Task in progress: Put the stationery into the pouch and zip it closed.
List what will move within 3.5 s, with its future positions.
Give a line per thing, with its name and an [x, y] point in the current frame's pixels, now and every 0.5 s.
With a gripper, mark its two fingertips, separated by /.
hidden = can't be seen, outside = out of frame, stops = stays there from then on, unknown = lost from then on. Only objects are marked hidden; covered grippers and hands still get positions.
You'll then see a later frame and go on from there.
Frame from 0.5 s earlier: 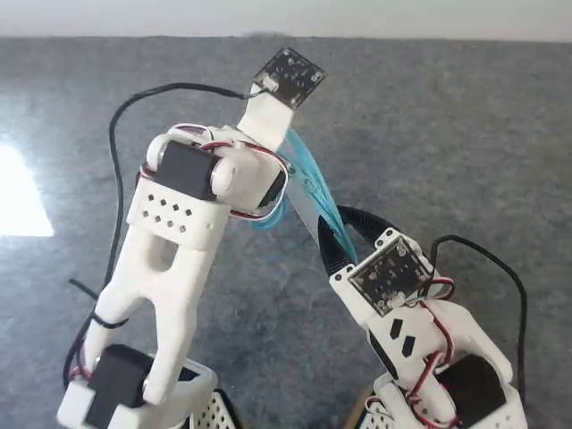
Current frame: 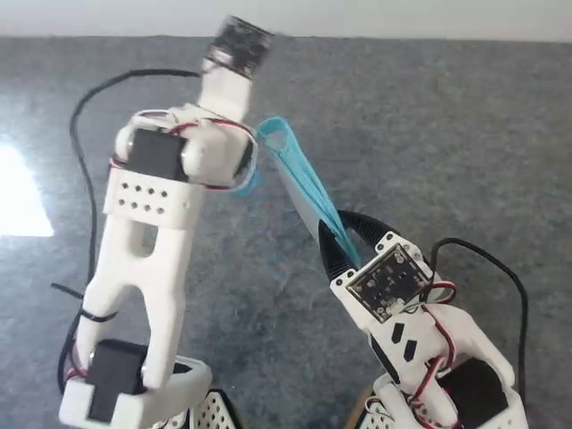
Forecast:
clear zip pouch with blue trim: [308, 192] [308, 191] [308, 190] [279, 207] [243, 229] [207, 251] [200, 256] [200, 256]
left gripper: [229, 156]/[239, 159] [218, 133]/[268, 123] [208, 110]/[298, 87] [187, 143]/[280, 117] [164, 190]/[249, 165] [141, 237]/[219, 212] [143, 262]/[219, 247] [148, 273]/[223, 265]
right gripper: [320, 220]/[336, 212] [334, 206]/[346, 200] [348, 193]/[356, 189] [370, 211]/[377, 208] [393, 236]/[400, 234] [415, 261]/[423, 260] [420, 271]/[428, 271] [420, 275]/[428, 274]

